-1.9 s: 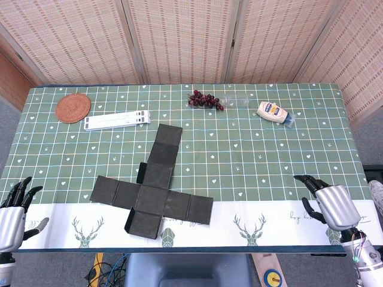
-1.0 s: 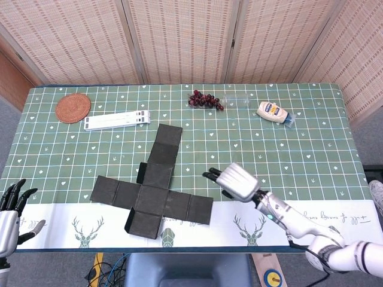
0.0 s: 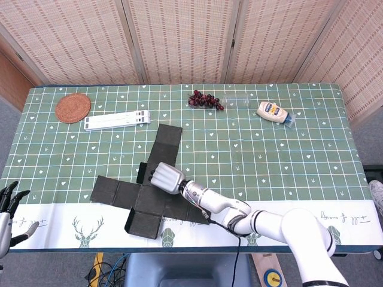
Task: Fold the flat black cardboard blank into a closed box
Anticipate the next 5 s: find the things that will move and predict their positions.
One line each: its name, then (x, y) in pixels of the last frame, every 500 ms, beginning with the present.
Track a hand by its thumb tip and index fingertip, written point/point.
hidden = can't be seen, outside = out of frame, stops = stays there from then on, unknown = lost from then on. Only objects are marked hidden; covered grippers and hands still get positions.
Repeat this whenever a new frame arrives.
black cardboard box blank: (153, 186) (151, 182) (160, 184) (168, 188) (174, 191) (174, 191) (173, 190) (171, 189) (176, 182) (187, 179) (189, 181)
left robot hand: (38, 222)/(30, 191) (37, 224)/(28, 193) (40, 224)/(31, 193) (44, 224)/(36, 192) (46, 224)/(39, 193) (45, 226)/(38, 194) (41, 227)/(33, 196) (40, 226)/(32, 194) (53, 212)/(51, 184) (82, 194)/(88, 170) (106, 185)/(117, 155)
right robot hand: (159, 186)/(149, 178) (160, 186)/(151, 178) (173, 188)/(162, 178) (187, 194)/(170, 172) (203, 192)/(181, 162) (213, 182)/(189, 154) (206, 178)/(182, 156) (200, 176)/(176, 156) (206, 173)/(185, 150) (215, 178)/(201, 150) (216, 184)/(204, 154)

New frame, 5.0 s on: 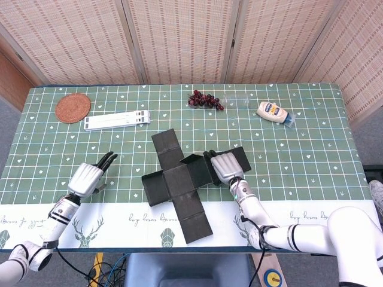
black cardboard box blank: (189, 181) (185, 180) (182, 178) (182, 180) (182, 181) (181, 181) (179, 180) (178, 178) (179, 182) stops
left robot hand: (106, 185)/(117, 155) (123, 187)/(135, 157) (136, 187)/(146, 156) (144, 192)/(150, 155) (151, 196)/(154, 154) (153, 199)/(156, 158) (160, 204)/(163, 165) (163, 204)/(164, 170) (164, 205)/(165, 173) (166, 206)/(166, 176) (167, 208)/(166, 177)
right robot hand: (216, 184)/(204, 154) (212, 184)/(200, 153) (210, 183)/(197, 152) (203, 181)/(186, 155) (195, 181)/(175, 159) (187, 184)/(168, 165) (183, 184)/(164, 165) (181, 185)/(162, 166) (183, 188)/(165, 170) (182, 190)/(163, 173) (180, 191)/(159, 174)

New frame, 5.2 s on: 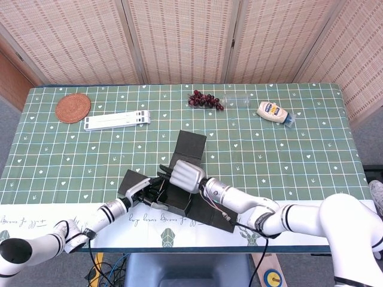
black cardboard box blank: (180, 184) (177, 182) (161, 173) (144, 154) (133, 145) (139, 146) (140, 152) (138, 157) (138, 163) (139, 168) (140, 170)
left robot hand: (168, 208)/(166, 178) (165, 205)/(163, 175) (147, 193)/(142, 166) (124, 176)/(115, 154) (115, 167)/(104, 147) (119, 170)/(108, 148) (122, 179)/(114, 153) (127, 186)/(121, 158) (131, 190)/(126, 162) (136, 196)/(130, 168) (138, 197)/(133, 169)
right robot hand: (180, 191)/(158, 173) (182, 193)/(158, 172) (191, 191)/(167, 170) (214, 194)/(194, 164) (224, 203)/(207, 172) (206, 202)/(189, 178) (188, 195)/(173, 175) (178, 192)/(162, 175) (171, 191)/(153, 175) stops

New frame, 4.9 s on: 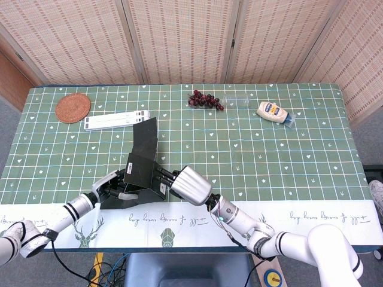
black cardboard box blank: (139, 169) (143, 170) (148, 172) (154, 176) stops
left robot hand: (138, 197)/(132, 169) (140, 198)/(136, 169) (144, 201)/(142, 171) (149, 206)/(147, 174) (150, 209)/(150, 177) (150, 208)/(150, 175) (150, 207)/(150, 173) (150, 207)/(150, 173) (151, 208)/(155, 174) stops
right robot hand: (171, 191)/(153, 176) (169, 190)/(148, 173) (169, 196)/(148, 179) (171, 204)/(152, 189) (171, 212)/(155, 199) (169, 211)/(153, 200) (167, 210)/(151, 200) (166, 210)/(153, 200) (167, 211)/(159, 204) stops

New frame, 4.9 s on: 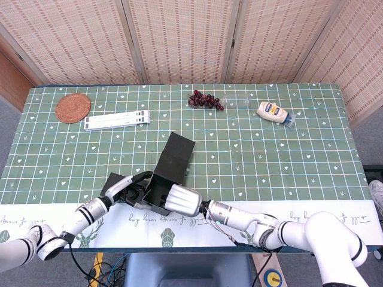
black cardboard box blank: (157, 176) (158, 174) (158, 175) (157, 175) (144, 176) (141, 176) (141, 176) (141, 176) (138, 171) (150, 157) (174, 143)
left robot hand: (150, 207)/(153, 173) (151, 206)/(154, 170) (144, 200)/(146, 163) (135, 199)/(135, 160) (126, 197)/(125, 158) (125, 199)/(124, 159) (125, 203)/(125, 162) (121, 203)/(122, 162) (116, 200)/(115, 159) (106, 189)/(99, 152) (91, 177)/(71, 144)
right robot hand: (165, 210)/(160, 202) (169, 208)/(154, 197) (197, 206)/(172, 186) (203, 203)/(179, 181) (191, 194)/(168, 169) (186, 201)/(175, 163) (174, 202)/(172, 165) (163, 202)/(166, 166) (154, 199)/(162, 166) (161, 188)/(174, 158) (183, 178)/(203, 149)

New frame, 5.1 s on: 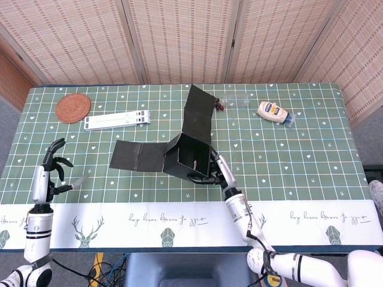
black cardboard box blank: (179, 140) (174, 145) (166, 151) (156, 160) (159, 161) (162, 163) (163, 168) (165, 171) (168, 172) stops
left robot hand: (87, 175)/(65, 142) (99, 175)/(78, 141) (102, 184)/(98, 139) (104, 188)/(105, 138) (115, 186)/(108, 138) (128, 185)/(126, 149) (136, 189)/(134, 159) (137, 198)/(142, 170) (148, 199)/(153, 173) (154, 200)/(160, 180) (157, 203)/(166, 187)
right robot hand: (188, 176)/(209, 147) (186, 185)/(208, 154) (180, 191)/(201, 160) (171, 199)/(191, 166) (168, 202)/(186, 168) (168, 200)/(184, 166) (170, 204)/(182, 171) (173, 205)/(184, 173) (174, 206)/(185, 174) (175, 207)/(185, 175) (178, 208)/(185, 176)

